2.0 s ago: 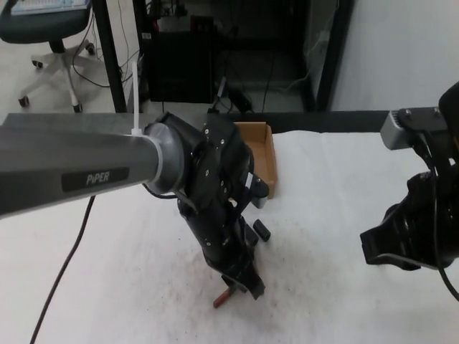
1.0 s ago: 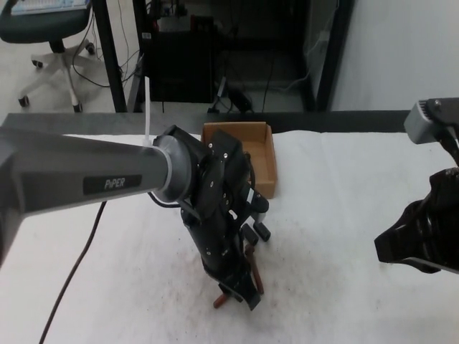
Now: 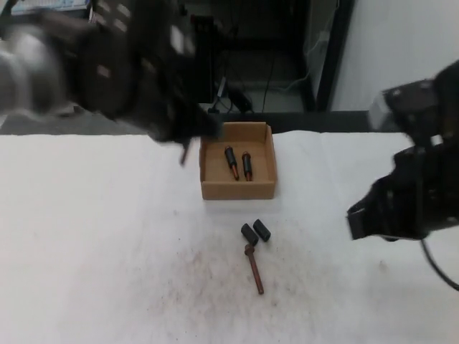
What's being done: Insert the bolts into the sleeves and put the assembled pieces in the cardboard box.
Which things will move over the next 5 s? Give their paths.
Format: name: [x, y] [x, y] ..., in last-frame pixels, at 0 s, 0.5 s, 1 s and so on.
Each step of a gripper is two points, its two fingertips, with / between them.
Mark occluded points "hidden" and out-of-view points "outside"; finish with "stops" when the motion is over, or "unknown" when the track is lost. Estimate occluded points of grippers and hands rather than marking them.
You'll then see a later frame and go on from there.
rusty bolt: [189, 140] [161, 138] [157, 160] [153, 153] [152, 153] [152, 154] [152, 158] [152, 161] [130, 107] [156, 42] [197, 12]
black sleeve: [262, 230] [262, 230] [262, 230] [262, 230] [262, 230] [262, 230] [262, 230] [262, 230] [263, 192] [255, 185] [238, 176]
left gripper: [195, 136]/[189, 128] [168, 129]/[163, 117] [163, 152]/[158, 138] [158, 147]/[153, 132] [158, 146]/[153, 131] [159, 147]/[153, 132] [159, 153]/[154, 138] [160, 156]/[154, 140] [136, 100]/[128, 86] outside outside
right gripper: [360, 235]/[357, 224] [303, 207]/[299, 195] [282, 200]/[282, 188] [273, 219]/[280, 209] [256, 242]/[270, 234] [257, 242]/[275, 234] [257, 238]/[271, 231] [259, 236]/[268, 230] [261, 198]/[269, 189] [253, 195]/[257, 180] [234, 190]/[238, 170]

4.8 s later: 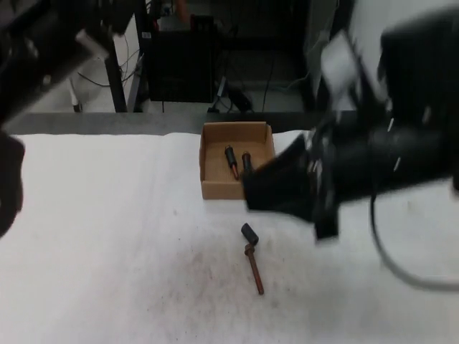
rusty bolt: [179, 3] [225, 25] [226, 37] [229, 48] [228, 42] [237, 67] [261, 136] [256, 118] [247, 136] [238, 159] [237, 163]
black sleeve: [249, 187] [222, 161] [230, 128] [228, 104] [229, 72] [239, 67] [261, 132] [254, 115] [246, 131] [238, 155] [237, 159]
bolt with black sleeve: [232, 163] hidden [232, 163] [232, 163] [232, 163] [232, 163] [232, 163] [232, 163] [232, 163] [219, 163] [211, 164]
left gripper: outside [225, 14]/[220, 2] [235, 23]/[229, 7] [236, 32]/[229, 13] [234, 24]/[227, 7] [242, 50]/[228, 27] [164, 11]/[148, 1] [171, 148]/[165, 135] [172, 188]/[169, 175] stops
right gripper: [247, 200]/[249, 181] [215, 174]/[222, 153] [223, 140]/[229, 120] [221, 117]/[227, 96] [221, 84]/[229, 62] [230, 75]/[237, 52] [255, 140]/[261, 125] [250, 121]/[258, 110] [242, 136]/[250, 128] [239, 142]/[255, 133] [239, 134]/[271, 152]

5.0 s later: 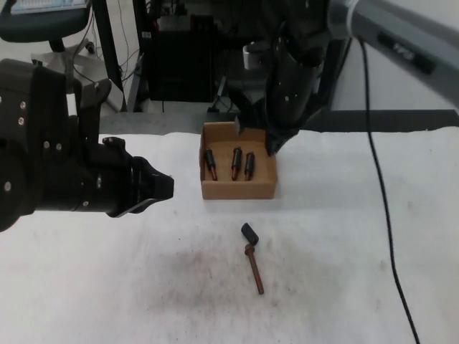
rusty bolt: [255, 269] [255, 269] [255, 269] [255, 269] [255, 269] [255, 269] [256, 268] [266, 241] [289, 174] [341, 146] [364, 156]
left gripper: [171, 191]/[169, 178] [171, 186]/[169, 172] [171, 186]/[169, 172] [171, 186]/[169, 172] [171, 186]/[169, 172] [171, 186]/[169, 172] [170, 185]/[168, 172] [181, 186]/[179, 172] [211, 187]/[207, 174] [247, 206]/[250, 196] [257, 248]/[272, 231]
right gripper: [239, 134]/[271, 152] [250, 242]/[256, 224] [252, 251]/[263, 234] [261, 280]/[275, 266] [256, 281]/[272, 269] [253, 281]/[268, 271] [251, 272]/[262, 266] [261, 242]/[270, 235] [283, 172]/[291, 164] [334, 144]/[342, 134] [356, 153]/[364, 143]

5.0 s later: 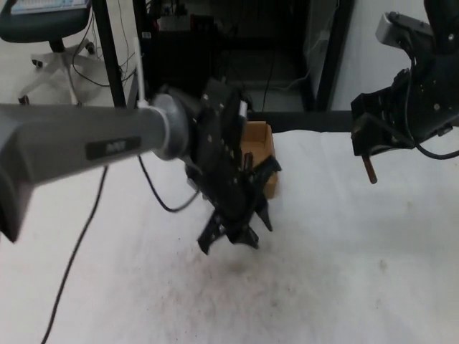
black sleeve: [250, 234] hidden hidden [250, 234] [250, 234] [251, 234] [248, 238] [243, 242] stops
left gripper: [257, 248]/[272, 231] [269, 248]/[280, 229] [257, 248]/[267, 232] [242, 242]/[252, 227] [245, 239]/[255, 224] [245, 242]/[256, 230] [223, 246]/[232, 234] [210, 236]/[216, 222] [240, 220]/[249, 206] [241, 247]/[259, 227] [239, 259]/[259, 238]

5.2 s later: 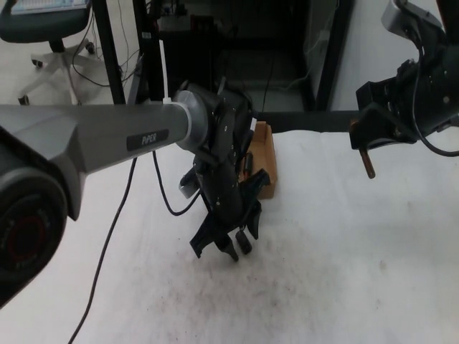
rusty bolt: [362, 149] [362, 149] [362, 149] [367, 134] [371, 119] [376, 105] [314, 32] [263, 3] [219, 4] [187, 11] [189, 2]
black sleeve: [243, 242] [242, 245] [203, 267] hidden hidden hidden [205, 83] [213, 110] [222, 139] [218, 104] [210, 59]
left gripper: [237, 261]/[256, 239] [239, 254]/[249, 245] [200, 276]/[207, 268] outside outside outside [215, 100]/[205, 77] [222, 125]/[212, 101] [230, 152]/[220, 127] [227, 118]/[216, 93] [221, 72]/[208, 50]
right gripper: [354, 147]/[362, 137] [354, 147]/[362, 137] [354, 147]/[362, 137] [358, 131]/[366, 121] [363, 115]/[371, 105] [368, 100]/[375, 89] outside outside outside outside outside

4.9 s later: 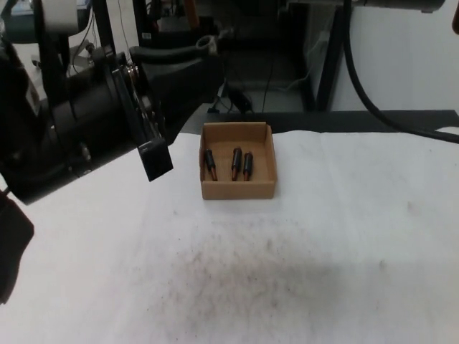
rusty bolt: [189, 2] [190, 2] [193, 2] [198, 1] [201, 1] [204, 0] [190, 4] [184, 3] [185, 4] [186, 5] [186, 10]
black sleeve: [210, 59] [210, 48] [208, 34] [205, 37] [206, 45] [208, 54] [208, 54] [207, 54] [207, 54] [202, 48] [200, 44]
left gripper: [221, 73]/[208, 51] [220, 63]/[208, 40] [217, 49]/[205, 26] [214, 51]/[202, 27] [216, 60]/[203, 37] [218, 69]/[205, 47] [218, 69]/[205, 47] [217, 68]/[204, 46] [217, 68]/[204, 46] [213, 63]/[200, 41] [211, 59]/[197, 37]

